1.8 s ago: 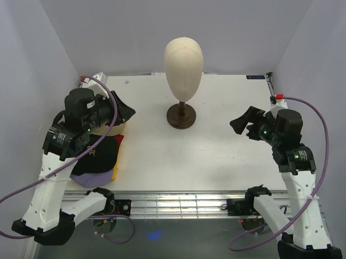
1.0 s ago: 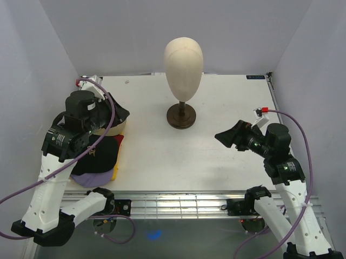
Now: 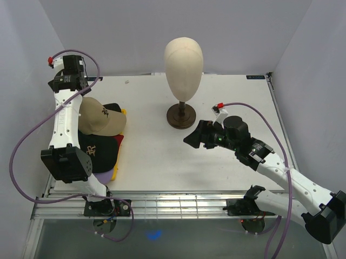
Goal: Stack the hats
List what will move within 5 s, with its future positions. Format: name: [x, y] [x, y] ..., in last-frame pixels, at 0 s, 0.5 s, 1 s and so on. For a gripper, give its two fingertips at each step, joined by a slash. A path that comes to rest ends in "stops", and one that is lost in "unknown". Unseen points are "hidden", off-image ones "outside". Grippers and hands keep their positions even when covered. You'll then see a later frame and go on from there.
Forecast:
tan cap with black R: [100, 118] [100, 118] [99, 113] [102, 98] [116, 60] [129, 54] [144, 53] [159, 52] [167, 43] [175, 34] [183, 26]
robot's left gripper: [65, 102]/[79, 93] [75, 105]/[87, 97] [85, 104]/[85, 104] [85, 85]/[85, 85] [96, 39]/[96, 39] [110, 26]/[110, 26] [128, 27]/[128, 27] [146, 24]/[146, 24] [151, 20]/[151, 20] [143, 14]/[149, 9] [113, 9]/[122, 2]
robot's right gripper: [184, 140]/[196, 139] [184, 140]/[195, 139] [184, 142]/[196, 140] [182, 131]/[194, 130] [174, 101]/[185, 99] [165, 82]/[173, 84] [164, 62]/[169, 64] [171, 59]/[175, 63] [180, 61]/[180, 61] [183, 53]/[183, 53] [192, 44]/[192, 44]

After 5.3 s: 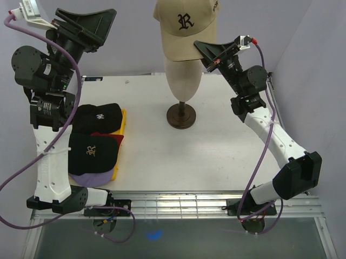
tan cap with black R: [187, 23] [185, 33] [185, 48] [185, 54] [185, 59] [184, 63] [184, 67] [183, 69] stops
robot's left gripper: [105, 16]/[113, 9] [111, 28]/[119, 20] [110, 31]/[118, 23] [112, 35]/[120, 28] [113, 38]/[121, 31] [113, 40]/[122, 33] [113, 42]/[122, 34] [113, 43]/[121, 35] [113, 46]/[122, 38] [112, 49]/[121, 41] [114, 67]/[124, 59]
robot's right gripper: [194, 42]/[194, 42] [192, 52]/[192, 52] [192, 66]/[192, 66] [194, 71]/[194, 71] [193, 76]/[193, 76] [192, 81]/[192, 81] [192, 86]/[192, 86] [190, 88]/[190, 89] [191, 90]/[189, 93] [191, 91]/[187, 98] [192, 91]/[190, 103]

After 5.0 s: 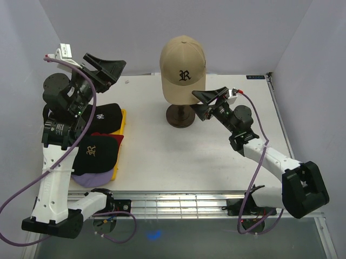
black cap with gold R: [91, 153] [91, 153] [91, 153] [91, 153] [91, 153] [91, 153] [91, 153] [89, 150] [86, 136] [88, 105] [102, 66]
robot's left gripper: [113, 69]/[124, 61] [97, 98]/[108, 86] [82, 120]/[95, 106] [77, 124]/[89, 112] [63, 133]/[74, 117] [60, 150]/[69, 131] [62, 156]/[71, 139] [70, 147]/[70, 147] [60, 129]/[60, 128] [66, 100]/[66, 100] [83, 57]/[83, 57]
robot's right gripper: [193, 92]/[190, 103] [196, 103]/[197, 112] [194, 133]/[201, 138] [191, 144]/[199, 148] [189, 147]/[197, 151] [191, 154]/[199, 156] [191, 154]/[201, 156] [192, 154]/[202, 156] [191, 152]/[201, 154] [190, 145]/[199, 147] [190, 138]/[200, 139]

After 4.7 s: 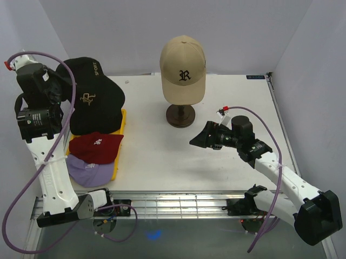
black cap with gold R: [92, 88] [109, 52] [135, 41] [150, 33] [159, 34] [167, 38] [171, 42] [169, 43] [167, 42] [167, 47] [171, 36]
robot's left gripper: [71, 80]/[71, 80] [88, 38]/[89, 38] [116, 26]/[117, 26] [131, 17]/[132, 17] [141, 18]/[141, 17] [154, 24]/[154, 24] [154, 26]/[154, 26] [153, 29]/[153, 28] [148, 29]/[148, 29] [145, 34]/[153, 29] [127, 35]/[143, 30]
robot's right gripper: [190, 142]/[199, 144] [191, 132]/[201, 133] [193, 122]/[205, 122] [198, 105]/[211, 105] [198, 84]/[212, 83] [187, 70]/[199, 70] [174, 68]/[185, 69] [178, 64]/[178, 64] [177, 64]/[177, 64] [177, 62]/[177, 62] [181, 56]/[181, 56]

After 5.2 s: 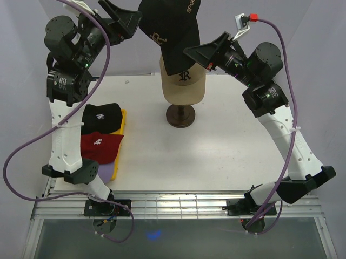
black cap with gold R: [172, 28] [176, 26] [178, 26] [180, 26] [181, 31] [184, 42] [185, 48] [185, 53] [186, 59] [185, 63] [186, 66]
robot's left gripper: [123, 20]/[140, 13] [131, 46]/[149, 40] [136, 77]/[156, 76] [149, 67]/[173, 65] [149, 57]/[174, 51] [149, 52]/[173, 44] [150, 53]/[174, 46] [149, 53]/[172, 46] [150, 55]/[174, 48] [151, 58]/[175, 51] [149, 58]/[173, 51]
robot's right gripper: [184, 50]/[184, 50] [189, 48]/[189, 48] [189, 48]/[189, 48] [194, 45]/[195, 45] [194, 45]/[194, 45] [193, 61]/[193, 62] [197, 68]/[197, 68] [196, 74]/[196, 74] [199, 80]/[198, 80] [198, 83]/[198, 83] [196, 84]/[196, 85]

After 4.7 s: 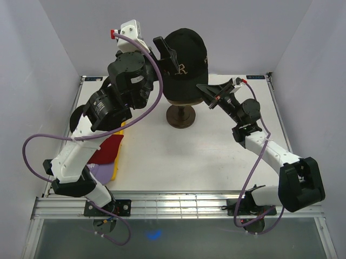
robot's left gripper: [150, 58]/[174, 51] [148, 58]/[172, 51] [149, 60]/[172, 53] [146, 62]/[170, 55] [145, 63]/[169, 56] [144, 64]/[168, 57] [143, 64]/[167, 56] [144, 63]/[168, 56] [142, 67]/[165, 60] [99, 100]/[116, 87] [80, 145]/[91, 128]
robot's right gripper: [196, 85]/[196, 85] [198, 86]/[198, 87] [201, 88]/[201, 88] [204, 84]/[201, 92] [204, 86]/[203, 89] [204, 87]/[204, 90] [206, 87]/[206, 92] [208, 92]/[208, 99] [210, 86]/[212, 97] [213, 93]/[219, 100] [207, 124]/[214, 127]

